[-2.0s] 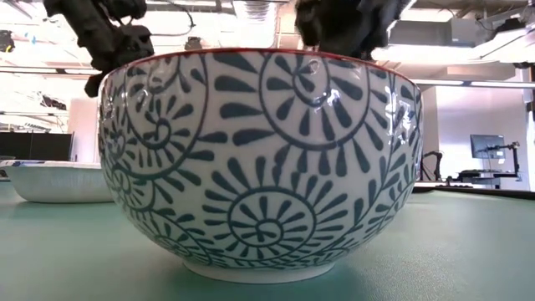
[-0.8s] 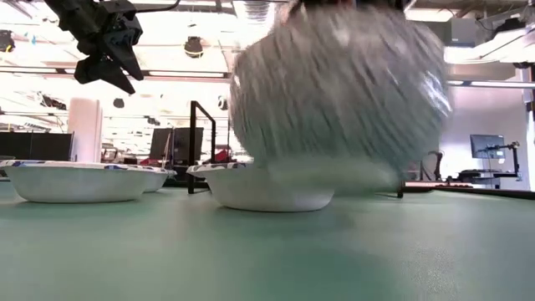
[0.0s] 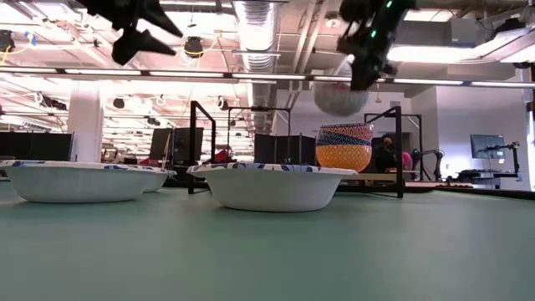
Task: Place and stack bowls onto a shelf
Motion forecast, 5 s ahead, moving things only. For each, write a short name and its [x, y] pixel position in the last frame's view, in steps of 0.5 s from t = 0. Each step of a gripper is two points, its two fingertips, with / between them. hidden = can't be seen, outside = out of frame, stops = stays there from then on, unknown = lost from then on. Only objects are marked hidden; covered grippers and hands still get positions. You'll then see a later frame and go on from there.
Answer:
green patterned ceramic bowl: [341, 94] [348, 131] [344, 128] stops
blue-rimmed white paper bowl: [272, 186] [272, 186] [272, 186] [272, 186] [272, 186] [272, 186] [265, 175] [262, 172] [264, 179] [265, 164] [264, 113]
robot's left gripper: [176, 51]/[182, 36] [185, 27]/[189, 7] [207, 15]/outside [207, 7]/outside [217, 28]/[221, 7] [220, 60]/[226, 41] [160, 103]/[164, 88] [162, 103]/[169, 88] [173, 99]/[179, 86] [204, 68]/[208, 51] [224, 58]/[231, 38]
robot's right gripper: [347, 99]/[348, 99] [354, 122]/[357, 122] [336, 116]/[343, 119] [335, 104]/[342, 107] [305, 51]/[310, 60] [296, 113]/[300, 120] [291, 173]/[301, 178] [299, 171]/[305, 172] [298, 184]/[310, 187] [298, 150]/[299, 151] [299, 81]/[299, 81]

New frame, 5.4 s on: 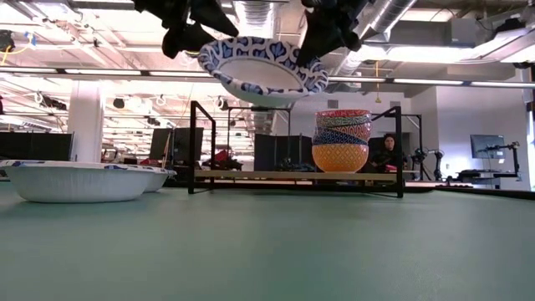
blue-rimmed white paper bowl: [263, 72] [257, 52] [250, 54] [262, 81] [256, 125] [246, 138] [248, 144] [254, 147] [252, 157] stops
robot's left gripper: [228, 51]/[236, 36] [238, 55]/[239, 53] [235, 55]/[235, 55] [253, 81]/[253, 81] [249, 120]/[249, 120] [241, 131]/[241, 131] [240, 145]/[240, 145] [240, 144]/[244, 144] [233, 143]/[239, 146] [243, 109]/[251, 109] [220, 68]/[230, 63]
robot's right gripper: [296, 65]/[297, 65] [290, 39]/[292, 41] [306, 4]/[313, 9] [315, 11]/[322, 15] [328, 20]/[335, 23] [327, 20]/[335, 23] [327, 18]/[334, 21] [327, 16]/[335, 20] [327, 16]/[334, 20] [327, 19]/[335, 23] [305, 64]/[313, 71]

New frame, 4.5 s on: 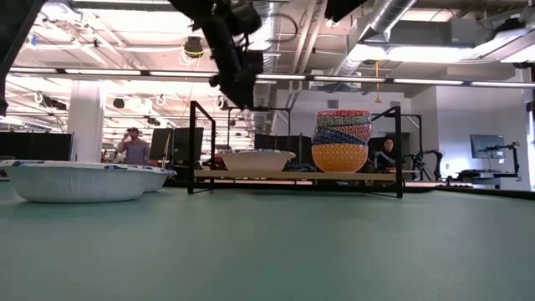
blue-rimmed white paper bowl: [80, 181] [80, 181] [80, 181] [80, 181] [80, 181] [81, 181] [82, 177] [109, 158] [176, 122] [243, 105] [259, 105]
robot's left gripper: [243, 109]/[251, 109] [220, 68]/[230, 63] [177, 43]/[185, 28] [162, 15]/outside [125, 21]/[125, 1] [103, 17]/outside [94, 22]/outside [96, 22]/outside [99, 21]/outside [115, 11]/outside [123, 17]/outside
robot's right gripper: [327, 19]/[335, 23] [305, 64]/[313, 71] [264, 48]/[271, 62] [227, 65]/[242, 96] [171, 114]/[198, 142] [138, 167]/[168, 190] [143, 176]/[165, 192] [151, 183]/[152, 184] [215, 121]/[216, 121] [273, 88]/[273, 88] [283, 94]/[283, 95]

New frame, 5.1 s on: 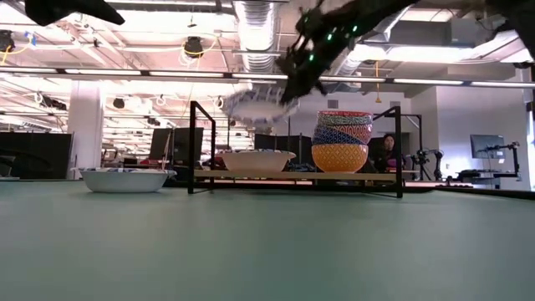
blue-rimmed white paper bowl: [259, 106] [255, 128] [253, 140] [255, 153] [256, 157] stops
robot's left gripper: [125, 17]/outside [125, 17]/outside [131, 24]/outside [131, 24]/outside [130, 24]/outside [109, 32]/[110, 10] [76, 16]/outside outside outside [29, 24]/outside [16, 56]/outside
robot's right gripper: [279, 102]/[279, 102] [274, 129]/[274, 129] [269, 134]/[271, 135] [269, 131]/[274, 136] [260, 109]/[268, 114] [226, 78]/[236, 86] [196, 31]/[212, 47] [148, 29]/[169, 53] [88, 83]/[115, 110] outside/[22, 150] outside

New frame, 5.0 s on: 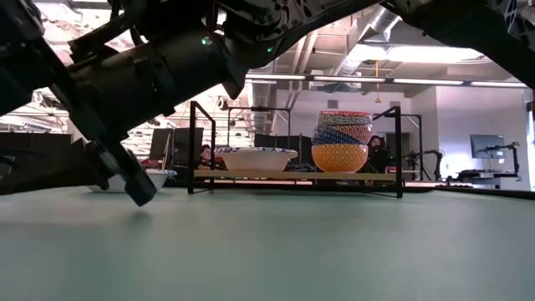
blue-rimmed white paper bowl: hidden hidden hidden hidden hidden hidden [76, 137] [200, 112] [257, 101] [260, 111] [255, 133]
robot's left gripper: [16, 56]/outside [29, 52]/[3, 29] [32, 51]/[8, 27] [34, 50]/[11, 27] [37, 52]/[17, 29] [43, 53]/[25, 31] [51, 50]/[35, 28] [72, 47]/[66, 26] [96, 58]/[100, 41] [111, 60]/[119, 45] [123, 59]/[131, 43]
robot's right gripper: outside outside outside outside outside outside [140, 78]/[141, 78] [246, 60]/[246, 60] [283, 70]/[284, 70] [286, 85]/[286, 85] [284, 111]/[284, 111]

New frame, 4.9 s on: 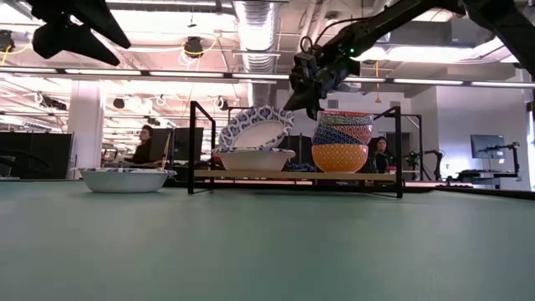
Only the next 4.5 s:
blue-rimmed white paper bowl: [256, 132] [254, 134] [252, 136] [249, 147] [247, 151] stops
robot's left gripper: [121, 60]/[129, 44] [125, 58]/[132, 41] [133, 61]/[141, 46] [181, 83]/[189, 76] [192, 86]/[200, 77] [176, 81]/[184, 71] [140, 65]/[148, 53] [131, 65]/[136, 52] [118, 67]/[121, 52] [102, 60]/[104, 43]
robot's right gripper: [284, 108]/[284, 108] [281, 115]/[283, 119] [270, 96]/[275, 108] [272, 98]/[278, 102] [267, 135]/[272, 136] [259, 128]/[262, 129] [224, 118]/[227, 120] [232, 139]/[236, 141] [168, 102]/[174, 105] [111, 147]/[122, 133]

